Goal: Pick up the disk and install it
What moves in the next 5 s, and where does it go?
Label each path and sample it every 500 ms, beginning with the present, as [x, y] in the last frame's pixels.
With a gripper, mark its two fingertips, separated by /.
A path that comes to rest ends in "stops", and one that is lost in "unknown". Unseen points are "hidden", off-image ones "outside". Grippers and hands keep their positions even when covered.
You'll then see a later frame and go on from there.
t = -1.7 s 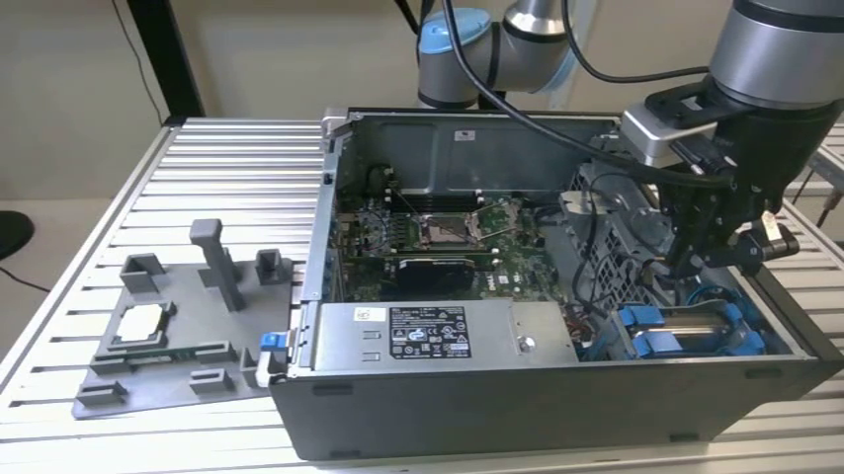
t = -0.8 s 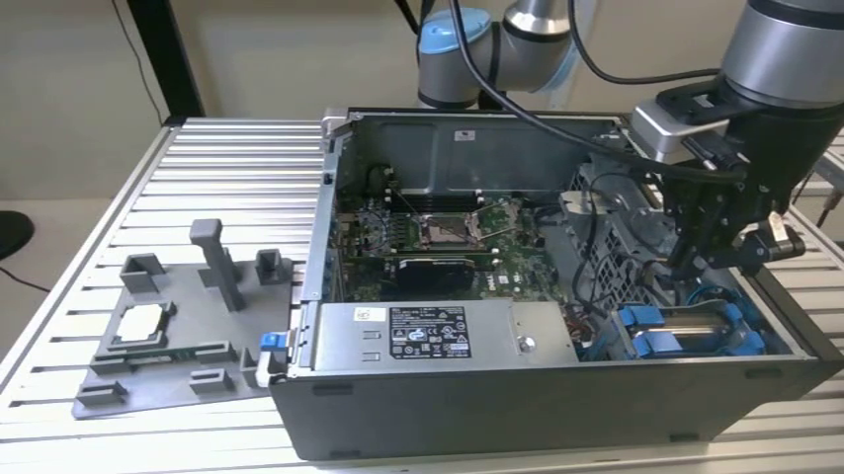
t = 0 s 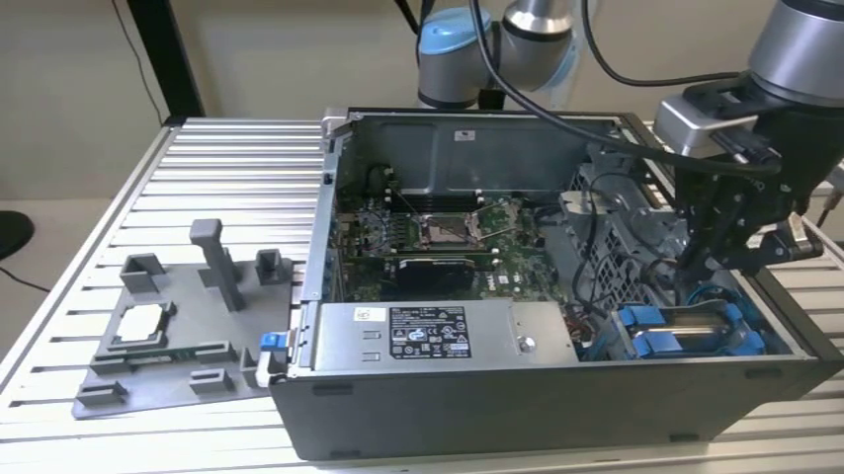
gripper: [693, 272]/[693, 272] [709, 273]/[709, 273] [711, 273]/[711, 273] [714, 273]/[714, 273] [716, 276]/[716, 276] [716, 284]/[716, 284] [718, 291]/[718, 291] [715, 296]/[715, 296] [711, 300]/[711, 300] stops

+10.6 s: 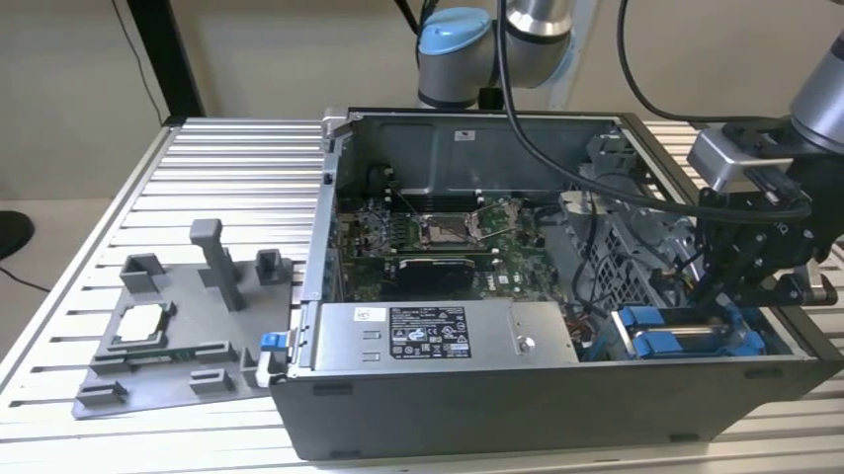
gripper: [704, 308]/[704, 308] [687, 265]/[738, 340] [690, 261]/[743, 336] [701, 245]/[758, 320] [709, 234]/[769, 310] [709, 234]/[769, 310] [708, 234]/[769, 310] [708, 234]/[768, 310] [709, 233]/[769, 308] [712, 227]/[774, 299] [720, 223]/[785, 293]

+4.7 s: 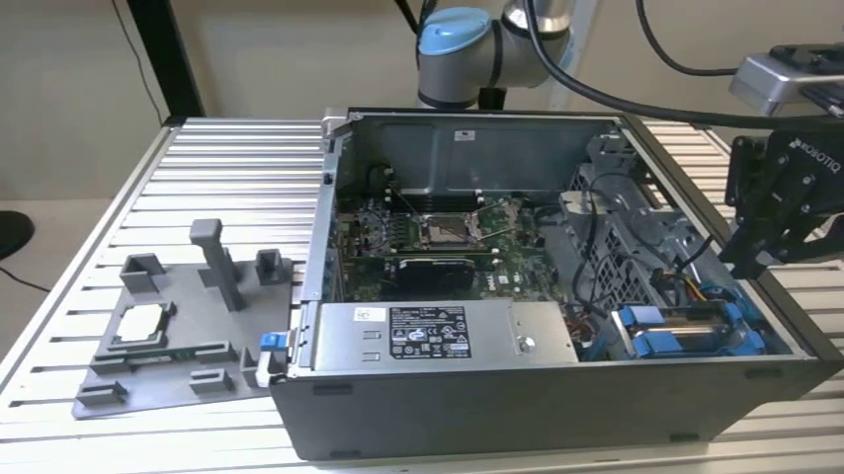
gripper: [716, 225]/[779, 297] [722, 220]/[786, 290] [728, 216]/[793, 284] [735, 213]/[801, 278] [734, 216]/[799, 280] [731, 222]/[796, 285] [727, 223]/[791, 285] [727, 223]/[791, 286] [748, 263]/[748, 263] [748, 264]/[748, 264] [736, 270]/[736, 270]

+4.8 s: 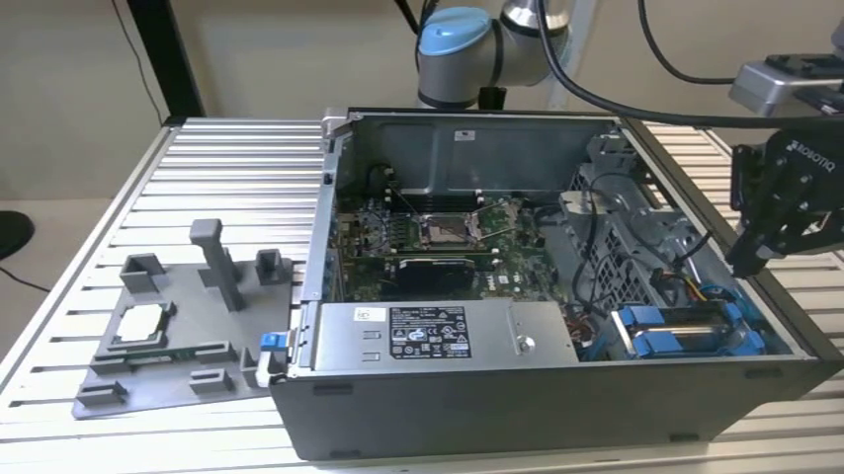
gripper: [743, 267]/[743, 267] [724, 273]/[724, 273] [705, 278]/[705, 278] [701, 282]/[701, 282] [694, 285]/[694, 285] [697, 287]/[697, 287] [694, 295]/[694, 295] stops

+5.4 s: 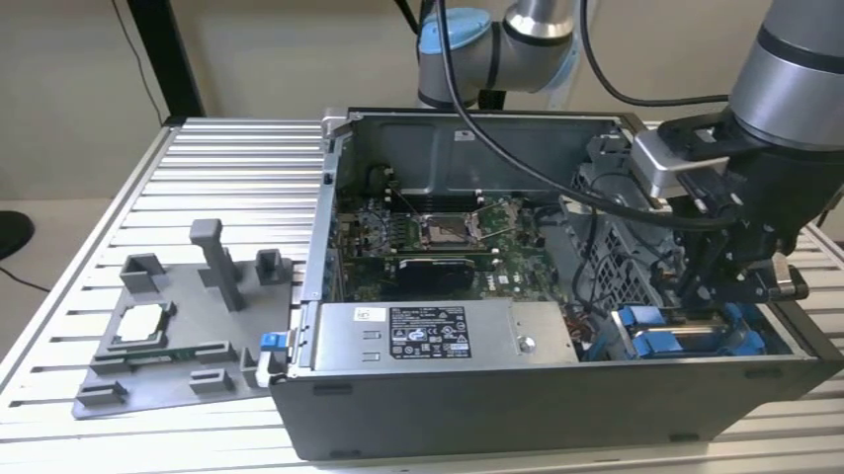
gripper: [692, 299]/[692, 299] [690, 302]/[690, 302] [688, 303]/[688, 303] [688, 302]/[688, 302] [688, 302]/[688, 302] [687, 303]/[687, 303] [686, 305]/[686, 305] [685, 306]/[685, 306] [684, 308]/[684, 308] [683, 308]/[683, 308] [666, 264]/[713, 341]

